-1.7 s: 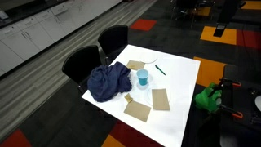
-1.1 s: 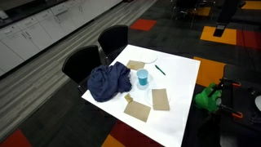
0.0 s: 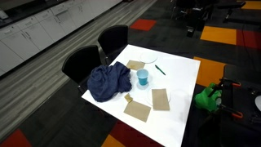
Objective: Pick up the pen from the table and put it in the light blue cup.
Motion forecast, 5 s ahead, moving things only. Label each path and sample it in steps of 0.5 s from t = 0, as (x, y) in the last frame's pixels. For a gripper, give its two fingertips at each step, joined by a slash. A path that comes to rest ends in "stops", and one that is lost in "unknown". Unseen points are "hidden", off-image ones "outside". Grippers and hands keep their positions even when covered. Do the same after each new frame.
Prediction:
gripper: (198, 31)/(189, 37) (185, 40)/(175, 45) (176, 47)/(166, 52) (172, 53)/(162, 57) (168, 59)/(159, 63) (166, 63)/(158, 66) (165, 63)/(157, 67) (163, 66)/(156, 70) (162, 68)/(156, 71) (159, 69)/(158, 69) (157, 65)/(156, 66)

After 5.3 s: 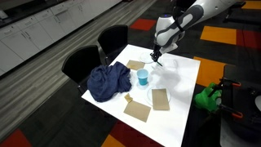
green pen: (157, 62) (157, 54) (158, 50) (158, 49) (158, 48) (158, 48) (151, 49) (148, 50) (147, 50) (148, 51) (142, 53)
gripper: (156, 61)/(155, 61) (156, 53)/(155, 54) (157, 49)/(156, 50) (160, 46)/(159, 47) (160, 47)/(159, 48) (157, 48)/(156, 49) (150, 49)/(150, 50) (146, 49)/(147, 50) (145, 50)/(146, 51) (146, 51)/(147, 51) (141, 53)/(142, 54)

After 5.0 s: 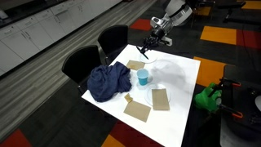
green pen: (142, 53) (141, 55) (139, 55) (139, 57) (141, 61) (141, 66) (142, 70) (142, 73) (141, 76) (141, 78) (141, 78)
gripper: (141, 53)/(142, 54) (139, 56)/(140, 57) (138, 54)/(139, 55) (138, 57)/(139, 58) (140, 61)/(141, 62) (140, 66)/(142, 67) (141, 69)/(142, 70) (141, 72)/(142, 72) (140, 72)/(143, 74) (139, 69)/(146, 74) (137, 66)/(145, 72)

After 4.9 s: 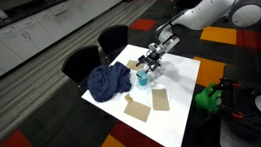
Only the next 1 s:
gripper: (137, 66)/(145, 73) (134, 61)/(143, 68) (133, 55)/(142, 61)

